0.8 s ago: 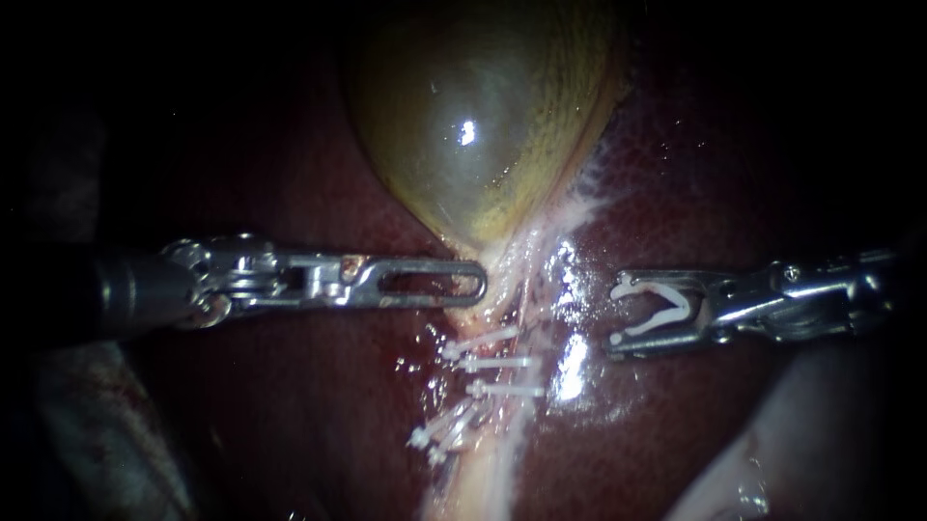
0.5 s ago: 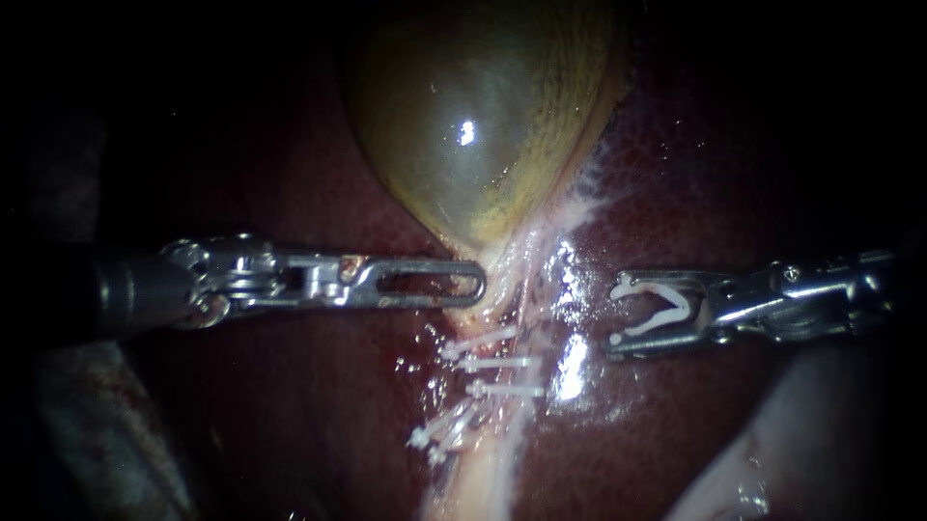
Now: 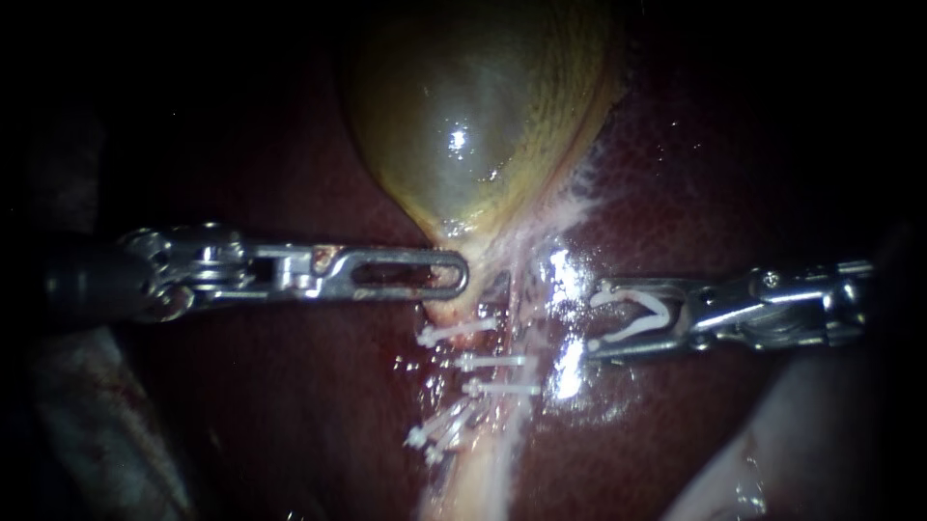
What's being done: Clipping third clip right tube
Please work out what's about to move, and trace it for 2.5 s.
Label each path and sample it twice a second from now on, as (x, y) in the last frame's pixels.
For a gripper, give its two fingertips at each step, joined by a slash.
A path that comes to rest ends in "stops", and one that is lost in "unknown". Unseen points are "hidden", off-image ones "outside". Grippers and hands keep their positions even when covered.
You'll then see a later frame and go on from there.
white surgical clip: (634, 318) (592, 319) (550, 320) (523, 316) (512, 311) (505, 308)
white surgical clip: (456, 331) (448, 331) (441, 330) stops
right gripper: (597, 288)/(587, 357) (561, 294)/(546, 351) (524, 300)/(506, 345) (496, 299)/(479, 339) (481, 294)/(474, 333) (473, 297)/(471, 322)

